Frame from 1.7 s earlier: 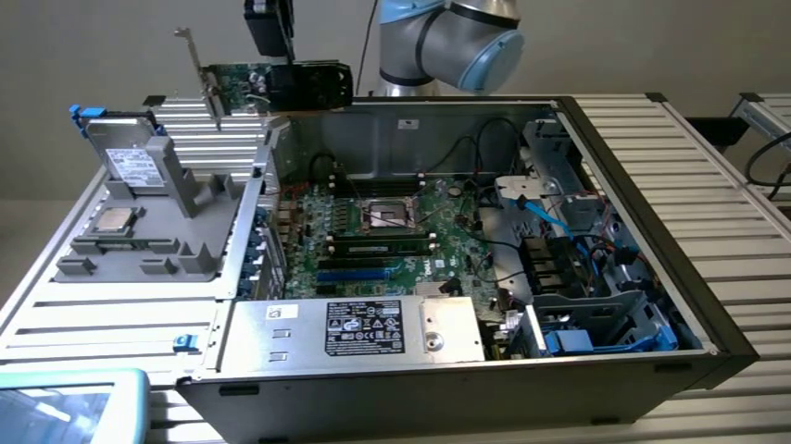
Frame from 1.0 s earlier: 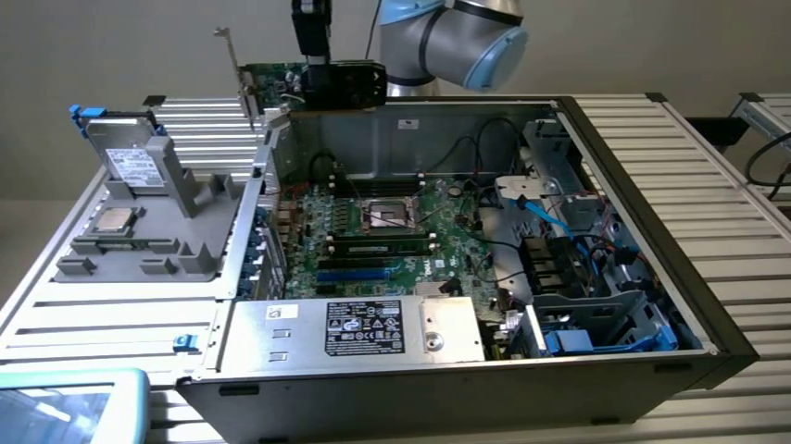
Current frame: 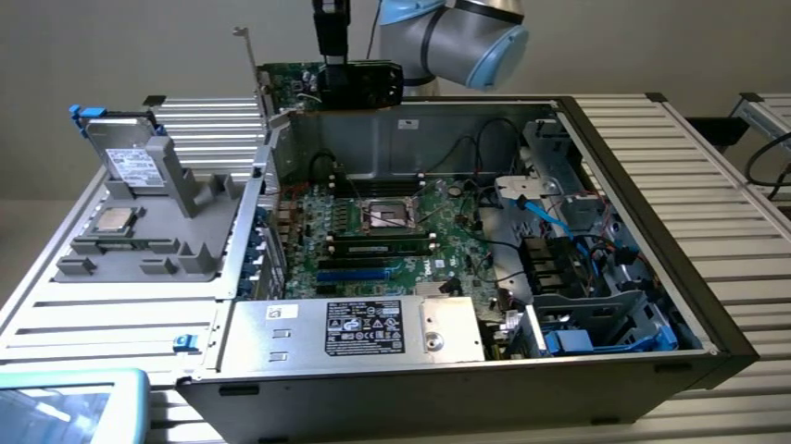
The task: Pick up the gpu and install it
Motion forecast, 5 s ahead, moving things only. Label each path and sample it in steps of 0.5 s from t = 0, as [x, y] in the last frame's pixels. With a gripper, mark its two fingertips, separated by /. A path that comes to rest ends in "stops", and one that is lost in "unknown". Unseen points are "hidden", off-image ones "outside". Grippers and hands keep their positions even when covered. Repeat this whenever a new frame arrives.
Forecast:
green and black graphics card: [329, 85] [332, 85] [335, 85] [337, 85] [343, 86] [349, 86] [353, 88] [357, 90] stops
gripper: [342, 73]/[341, 81] [346, 73]/[346, 81] [349, 73]/[349, 81] [350, 74]/[349, 82] [353, 74]/[352, 82] [360, 74]/[359, 82] [370, 74]/[370, 82] [373, 76]/[373, 84] stops

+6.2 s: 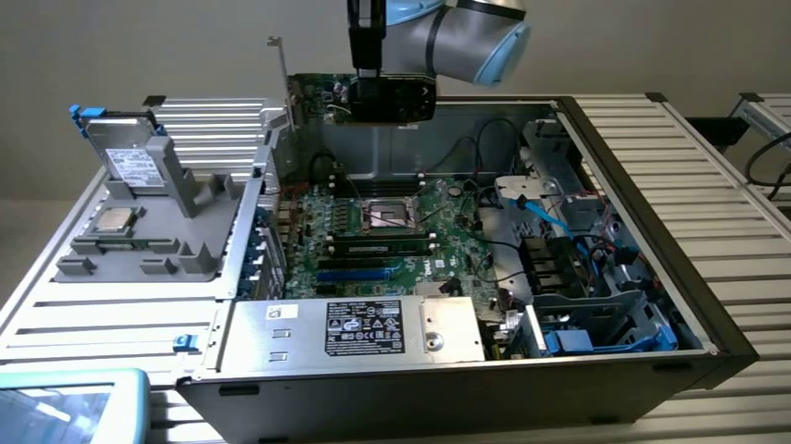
green and black graphics card: [361, 97] [361, 108] [362, 118] [362, 128] [363, 140] [363, 152] [364, 165] [368, 181] [368, 193] [368, 202] [367, 207]
gripper: [374, 85]/[373, 93] [374, 89]/[373, 97] [374, 99]/[374, 108] [375, 115]/[375, 125] [376, 128]/[375, 138] [376, 138]/[375, 148] [377, 151]/[376, 162] [381, 167]/[379, 179] [382, 181]/[381, 193] [382, 189]/[381, 201] [381, 194]/[380, 206]

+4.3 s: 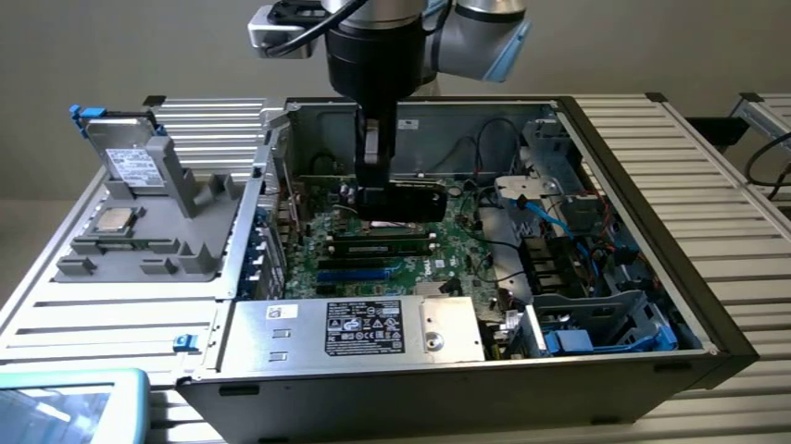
green and black graphics card: [368, 200] [367, 205] [367, 211] [366, 217] [361, 223] [356, 229] [351, 236] [344, 240] [347, 244] stops
gripper: [382, 186]/[381, 198] [382, 192]/[380, 204] [381, 198]/[380, 209] [380, 203]/[380, 215] [378, 210]/[378, 222] [375, 217]/[375, 229] [366, 223]/[366, 235] [357, 228]/[357, 239] [360, 231]/[360, 243] stops

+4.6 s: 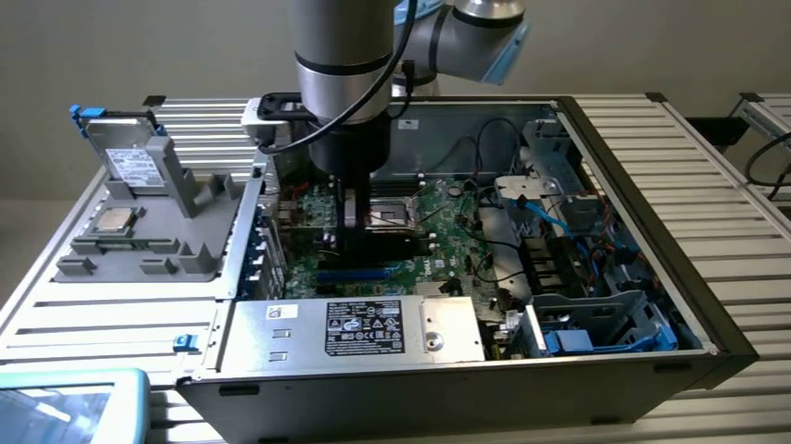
gripper: [360, 233]/[360, 244] [358, 236]/[358, 248] [357, 240]/[357, 251] [354, 241]/[353, 253] [354, 243]/[353, 255] stops

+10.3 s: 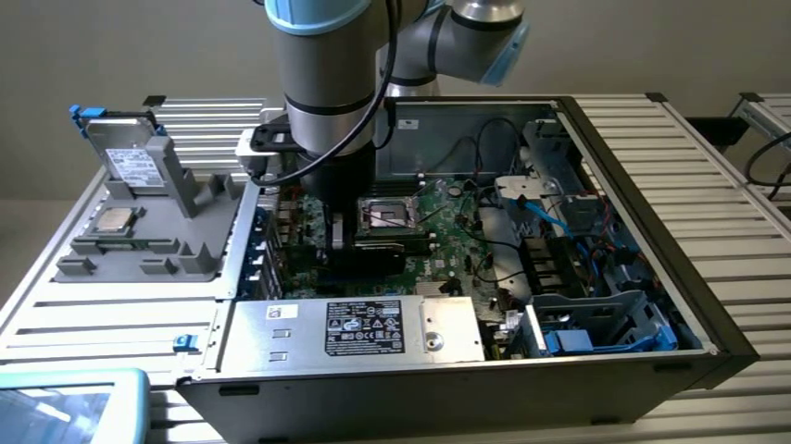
gripper: [349, 249]/[349, 261] [349, 246]/[348, 264] [349, 240]/[348, 260] [348, 236]/[348, 252] [347, 242]/[347, 245] [334, 243]/[334, 244] [329, 240]/[329, 241] [328, 241]/[327, 242] [327, 245]/[327, 246] [327, 245]/[327, 246] [326, 238]/[326, 239]

